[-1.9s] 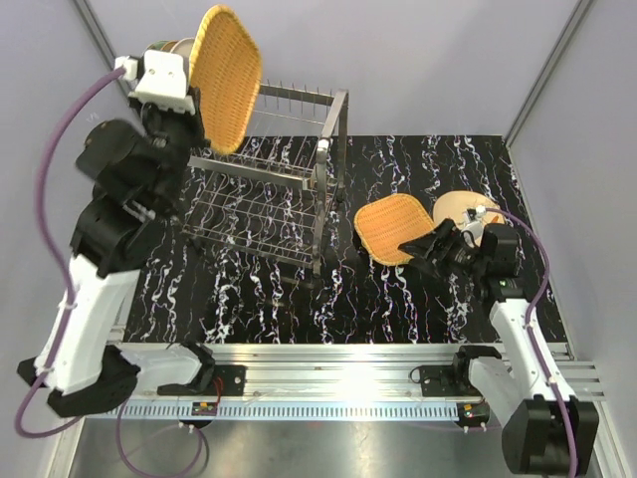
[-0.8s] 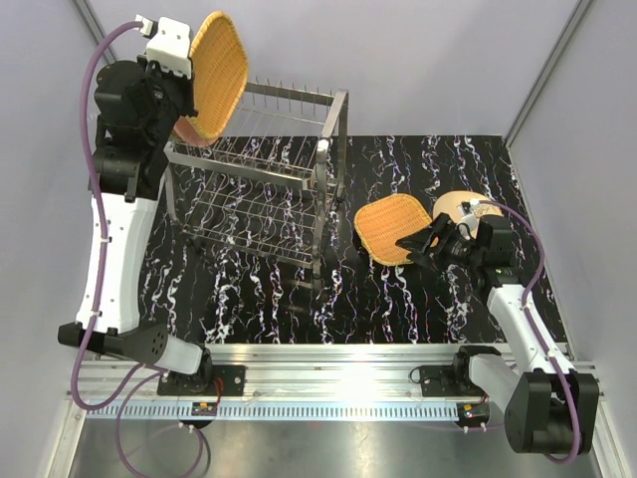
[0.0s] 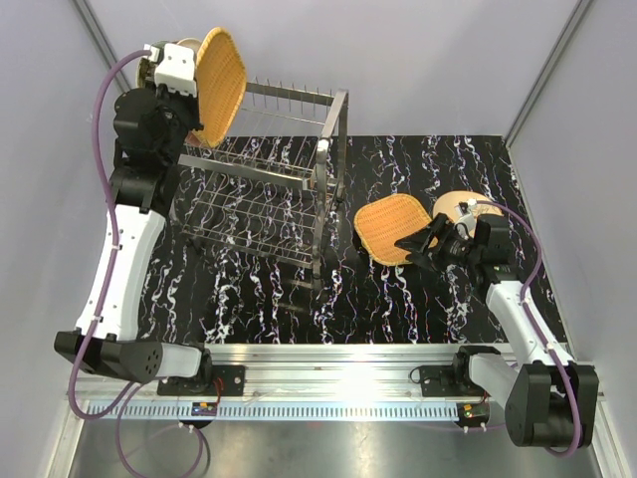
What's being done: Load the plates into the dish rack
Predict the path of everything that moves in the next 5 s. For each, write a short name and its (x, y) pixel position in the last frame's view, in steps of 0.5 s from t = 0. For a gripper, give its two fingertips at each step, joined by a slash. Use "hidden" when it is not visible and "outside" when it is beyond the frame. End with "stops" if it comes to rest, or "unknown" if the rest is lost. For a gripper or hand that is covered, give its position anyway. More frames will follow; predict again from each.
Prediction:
orange wicker plate: (219, 88) (201, 84) (197, 82) (204, 84) (211, 89) (212, 90) (214, 91) (214, 92) (210, 93) stops
robot's left gripper: (188, 85)/(192, 86) (172, 88)/(177, 88) (169, 88)/(174, 88) (179, 91)/(183, 91) (183, 94)/(188, 94) (186, 94)/(190, 94) (179, 93)/(193, 94) (167, 91)/(205, 95) (132, 83)/(184, 85) (128, 135)/(179, 135) (221, 223)/(253, 230)
robot's right gripper: (397, 243)/(407, 255) (396, 243)/(406, 255) (396, 242)/(406, 255) (395, 242)/(405, 255) (395, 242)/(405, 255) (395, 241)/(405, 253) (395, 241)/(405, 253) (392, 242)/(402, 254) (393, 241)/(403, 252) (409, 231)/(422, 243) (426, 243)/(441, 258)

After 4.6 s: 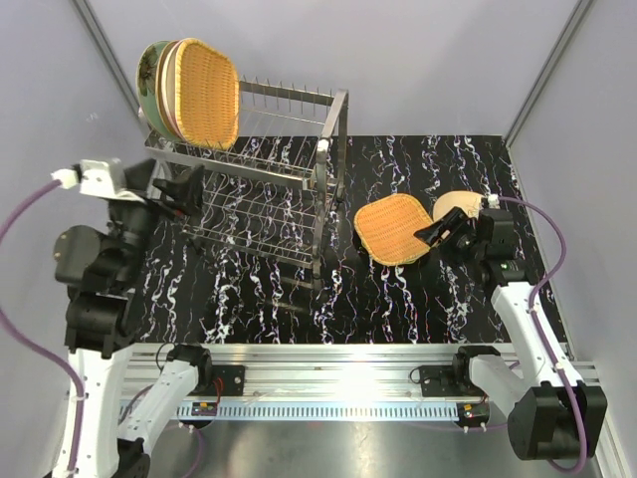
orange wicker plate: (395, 229) (395, 229) (395, 229) (399, 229) (401, 229) (402, 227) (401, 225) (399, 211) (399, 181) (405, 245) (395, 307)
cream round plate: hidden hidden hidden hidden (402, 236) (402, 236) (402, 236) (402, 236) (402, 236) (402, 236) (396, 213)
robot's left gripper: (158, 159)/(203, 163) (225, 230)/(256, 237) (225, 230)/(256, 237) (219, 231)/(252, 237) (218, 231)/(251, 237) (220, 231)/(252, 238) (241, 233)/(268, 238) (273, 268)/(296, 270) (276, 262)/(297, 261) (299, 271)/(315, 265) (312, 278)/(328, 274)
robot's right gripper: (417, 234)/(431, 248) (425, 242)/(441, 259) (428, 240)/(441, 254) (435, 239)/(438, 241) (442, 234)/(444, 236) (437, 233)/(439, 235) (435, 231)/(435, 233) (430, 210)/(431, 212) (429, 172)/(430, 174) (431, 216)/(431, 216) (419, 279)/(419, 279)

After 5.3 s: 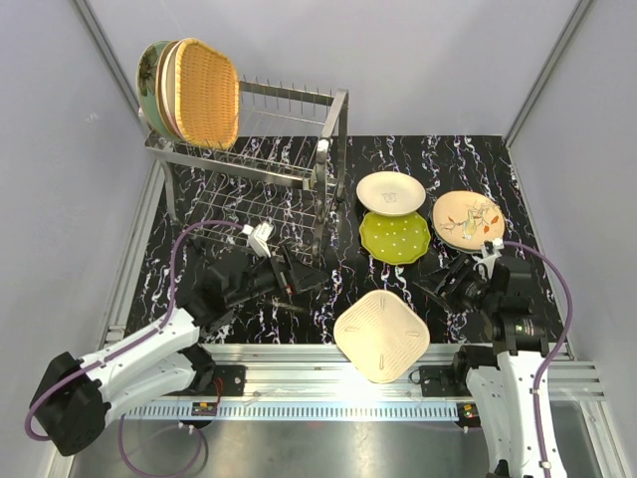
orange wicker plate: (381, 336) (381, 336) (381, 336) (381, 336) (364, 333) (346, 331) (344, 331) (344, 331) (344, 330) (344, 328) (344, 325)
robot's left gripper: (311, 279)/(327, 276) (303, 284)/(323, 284) (323, 303)/(349, 311) (342, 302)/(365, 317) (326, 301)/(350, 317) (316, 305)/(340, 320) (318, 305)/(341, 319) (321, 307)/(343, 319) (324, 309)/(345, 320) (328, 306)/(343, 314) (333, 306)/(348, 313)
robot's right gripper: (416, 280)/(426, 290) (408, 293)/(424, 310) (406, 301)/(427, 321) (401, 314)/(425, 332) (373, 311)/(395, 325) (368, 303)/(387, 315) (366, 333)/(390, 345) (364, 338)/(388, 351) (355, 340)/(378, 353) (361, 337)/(379, 348) (366, 330)/(380, 340)

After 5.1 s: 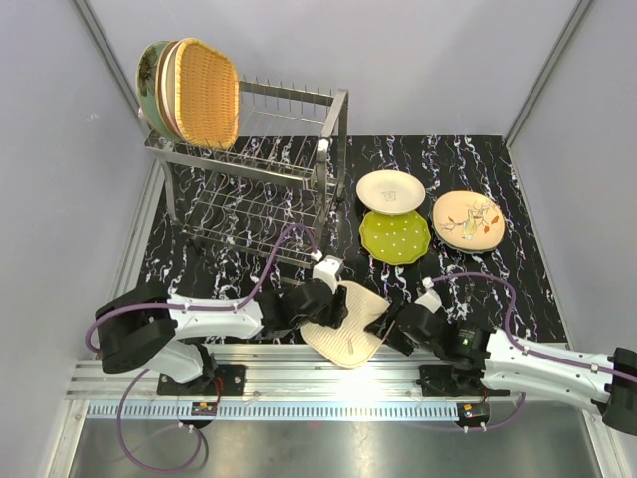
orange wicker plate: (344, 324) (341, 319) (332, 314) (331, 309) (338, 293) (335, 285) (334, 284) (332, 286) (331, 289) (329, 295) (321, 282)
robot's left gripper: (332, 306)/(347, 313) (332, 306)/(347, 312) (329, 293)/(352, 303) (304, 283)/(334, 298) (294, 280)/(322, 302) (303, 288)/(328, 315) (311, 298)/(336, 323) (315, 298)/(326, 307) (312, 295)/(320, 300) (307, 297)/(309, 298) (295, 295)/(297, 296)
robot's right gripper: (366, 327)/(380, 337) (366, 316)/(375, 321) (357, 303)/(360, 305) (350, 293)/(352, 294) (348, 276)/(350, 278) (339, 268)/(342, 270) (339, 267)/(341, 269) (337, 266)/(339, 268) (332, 260)/(341, 268) (340, 257)/(354, 270) (365, 255)/(379, 268)

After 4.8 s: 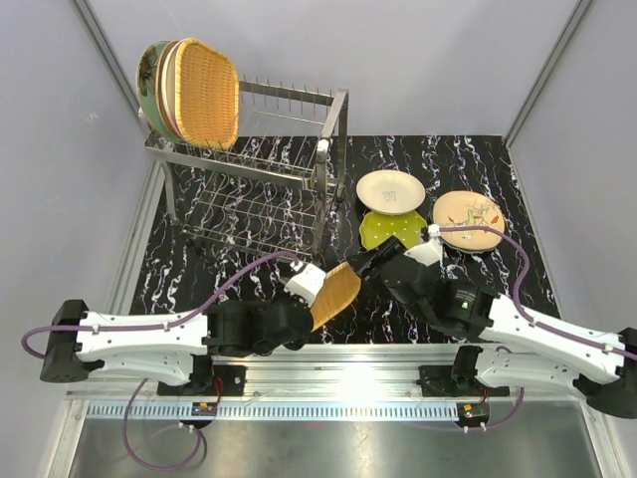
orange wicker plate: (326, 297) (311, 251) (290, 163) (260, 80) (235, 57) (229, 76) (227, 86) (213, 79) (214, 76) (221, 83) (223, 86)
robot's left gripper: (301, 297)/(303, 298) (281, 264)/(283, 266) (255, 190)/(258, 192) (205, 76)/(209, 76) (204, 86)/(207, 86) (196, 96)/(200, 96) (198, 106)/(201, 106) (187, 102)/(190, 101) (189, 100)/(192, 100) (197, 106)/(200, 106) (200, 109)/(203, 108)
robot's right gripper: (350, 257)/(364, 271) (398, 252)/(412, 266) (419, 251)/(437, 263) (418, 243)/(441, 253) (390, 240)/(420, 245) (381, 238)/(411, 244) (375, 240)/(405, 245) stops

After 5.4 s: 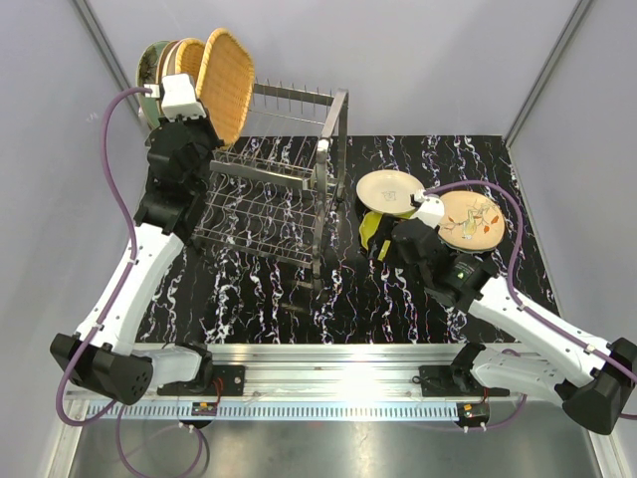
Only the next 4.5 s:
robot's left gripper: (200, 110)/(203, 109) (201, 112)/(206, 111) (196, 112)/(205, 110) (183, 112)/(216, 106) (155, 108)/(197, 100) (148, 124)/(194, 117) (158, 182)/(202, 178) (178, 226)/(217, 224) (167, 230)/(208, 226) (168, 230)/(208, 226)
robot's right gripper: (371, 240)/(400, 246) (370, 242)/(399, 248) (369, 243)/(398, 249) (370, 244)/(398, 250) (370, 244)/(398, 250) (370, 244)/(398, 250) (385, 229)/(413, 235) (410, 206)/(431, 222) (397, 198)/(415, 215) (397, 210)/(409, 221)

